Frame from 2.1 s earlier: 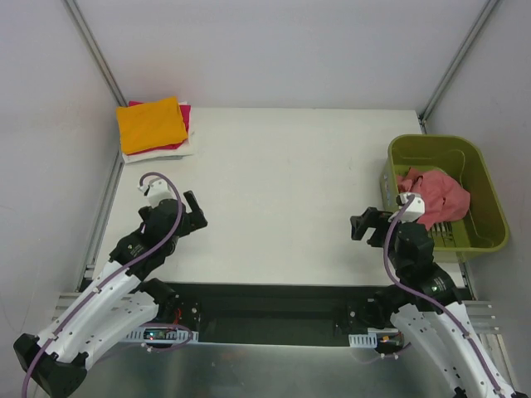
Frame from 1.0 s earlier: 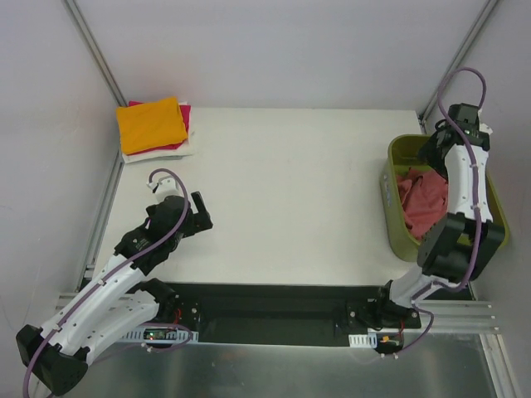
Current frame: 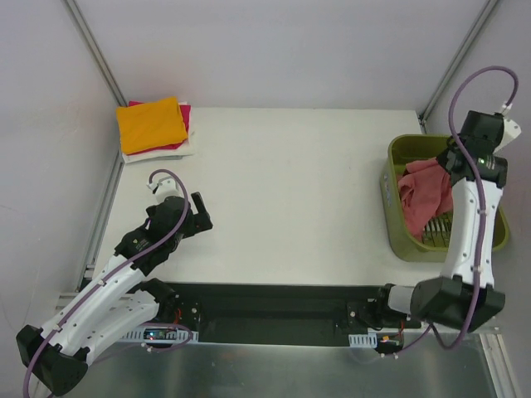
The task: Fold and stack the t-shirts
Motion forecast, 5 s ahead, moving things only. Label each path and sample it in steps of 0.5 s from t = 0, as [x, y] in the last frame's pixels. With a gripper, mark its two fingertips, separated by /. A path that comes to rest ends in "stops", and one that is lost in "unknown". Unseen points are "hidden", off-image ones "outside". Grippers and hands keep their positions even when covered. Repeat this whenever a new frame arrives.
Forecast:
salmon pink t-shirt: [430, 192] [385, 203] [338, 218] [308, 225] [306, 224] [305, 223] [304, 222] [266, 222] [256, 223] [256, 223] [268, 217]
robot's left gripper: [178, 222]/[207, 214] [178, 222]/[207, 214] [178, 222]/[207, 214] [182, 225]/[211, 217] [208, 232]/[235, 225] [225, 211]/[245, 204] [246, 205]/[247, 205] [173, 226]/[174, 226] [160, 233]/[161, 233] [164, 234]/[164, 234] [167, 214]/[167, 214]
robot's right gripper: [450, 162]/[450, 162] [396, 102]/[396, 102] [296, 139]/[296, 139] [303, 201]/[331, 195] [323, 218]/[353, 217] [330, 238]/[358, 237] [332, 239]/[361, 238] [330, 242]/[358, 241] [331, 254]/[359, 258] [338, 265]/[351, 268] [347, 228]/[347, 228]

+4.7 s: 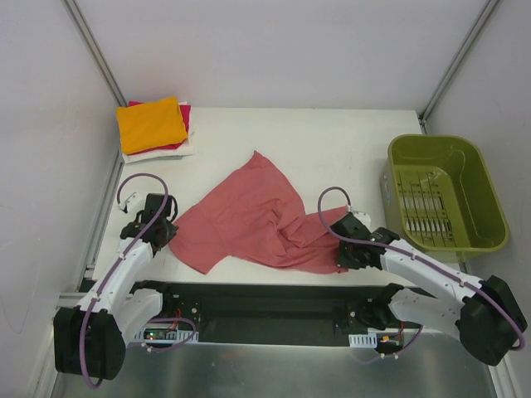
salmon pink t-shirt: [256, 223] [275, 214] [264, 219] [250, 224] [234, 156] [225, 110] [243, 178] [241, 179] [241, 179] [249, 182] [260, 185]
robot's left gripper: [165, 234]/[166, 233] [157, 181]/[158, 180] [55, 161]/[56, 161] [81, 84]/[82, 84] [120, 0]/outside [144, 120]/[145, 120] [168, 254]/[174, 244] [147, 238]/[163, 211] [179, 229]/[201, 209] [179, 232]/[202, 213] [190, 245]/[213, 227]
robot's right gripper: [342, 264]/[342, 264] [368, 201]/[368, 201] [442, 175]/[442, 175] [402, 120]/[402, 120] [372, 37]/[372, 37] [355, 124]/[356, 124] [332, 245]/[353, 250] [315, 219]/[342, 220] [287, 232]/[312, 233] [313, 217]/[337, 226] [300, 215]/[327, 212]

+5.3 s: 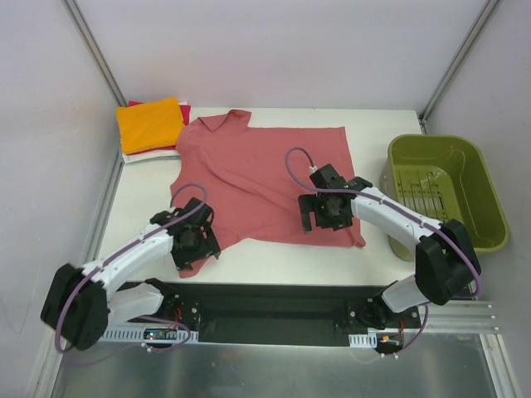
salmon pink t-shirt: [260, 185] [260, 183] [260, 181] [260, 181] [260, 181] [260, 181] [256, 190] [256, 192] [256, 192] [256, 193] [256, 197]
robot's left gripper: [193, 266]/[216, 256] [198, 240]/[199, 240] [190, 203]/[209, 199] [196, 224]/[220, 216] [216, 231]/[221, 229] [222, 232]/[223, 232] [232, 279]/[234, 278] [209, 275]/[237, 258] [169, 241]/[188, 217] [181, 231]/[201, 211] [180, 233]/[201, 213]
robot's right gripper: [306, 231]/[333, 228] [309, 230]/[337, 227] [312, 229]/[340, 226] [312, 229]/[340, 226] [314, 230]/[342, 227] [316, 232]/[344, 229] [318, 238]/[346, 234] [310, 239]/[337, 233] [243, 283]/[251, 260] [225, 285]/[228, 272] [239, 280]/[239, 280]

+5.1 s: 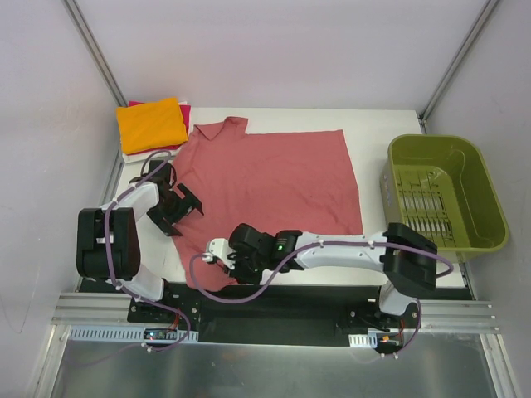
salmon pink t-shirt: [256, 197] [256, 201] [256, 201] [258, 198] [263, 191] stops
robot's left gripper: [181, 232]/[201, 213] [178, 222]/[198, 202] [199, 196]/[222, 183] [206, 175]/[229, 164] [216, 157]/[237, 146] [218, 155]/[242, 145] [194, 231]/[221, 219] [182, 253]/[208, 238] [175, 268]/[202, 250] [185, 279]/[197, 268] [187, 271]/[188, 271]
robot's right gripper: [239, 283]/[239, 282] [255, 264]/[269, 238] [305, 208]/[331, 205] [320, 194]/[345, 197] [332, 182]/[356, 187] [321, 191]/[348, 190] [308, 243]/[333, 239] [317, 239]/[320, 238] [304, 242]/[332, 237] [330, 237]/[360, 239] [338, 238]/[369, 242]

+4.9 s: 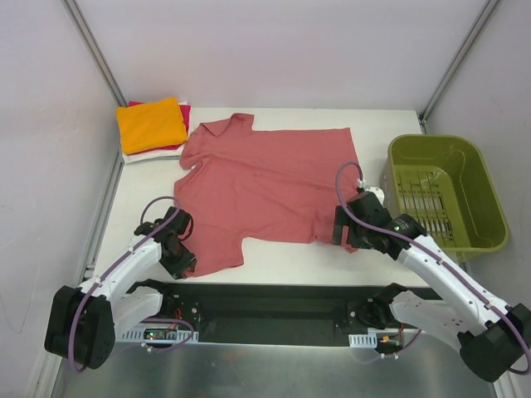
salmon pink t-shirt: [262, 189] [262, 190] [263, 190] [263, 191] [263, 191] [262, 190] [265, 199] [267, 203] [270, 193] [271, 188] [271, 187]
robot's left gripper: [184, 275]/[190, 269] [182, 260]/[183, 260] [164, 239]/[164, 238] [163, 240]/[163, 240] [162, 240]/[163, 239] [161, 235]/[161, 234] [165, 248]/[166, 247] [181, 246]/[181, 245] [189, 194]/[189, 193] [194, 169]/[195, 168] [190, 164]/[209, 154]
robot's right gripper: [336, 238]/[366, 241] [344, 246]/[375, 253] [355, 255]/[373, 262] [349, 247]/[361, 253] [350, 254]/[358, 258] [355, 249]/[355, 249] [370, 260]/[370, 260] [371, 256]/[371, 256] [372, 230]/[372, 230] [369, 212]/[369, 212] [363, 205]/[376, 207]

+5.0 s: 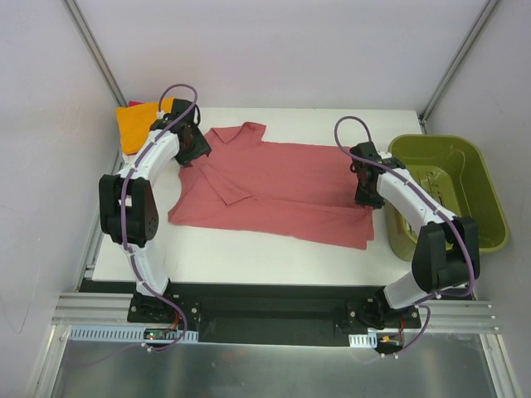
salmon pink t-shirt: [271, 187] [271, 187] [271, 192] [268, 211] [268, 215] stops
robot's left gripper: [192, 163]/[207, 155] [191, 196]/[216, 182] [190, 224]/[212, 208] [179, 256]/[202, 237] [177, 236]/[197, 214] [184, 241]/[190, 234] [182, 244]/[188, 237] [181, 244]/[186, 238] [181, 244]/[186, 237] [177, 246]/[189, 232] [190, 224]/[210, 204]
robot's right gripper: [365, 205]/[374, 207] [330, 218]/[358, 221] [323, 233]/[350, 235] [327, 258]/[355, 260] [249, 238]/[257, 225] [221, 237]/[224, 228] [221, 238]/[223, 232] [224, 228]/[224, 228] [241, 194]/[241, 194] [245, 198]/[266, 184] [291, 228]/[317, 219]

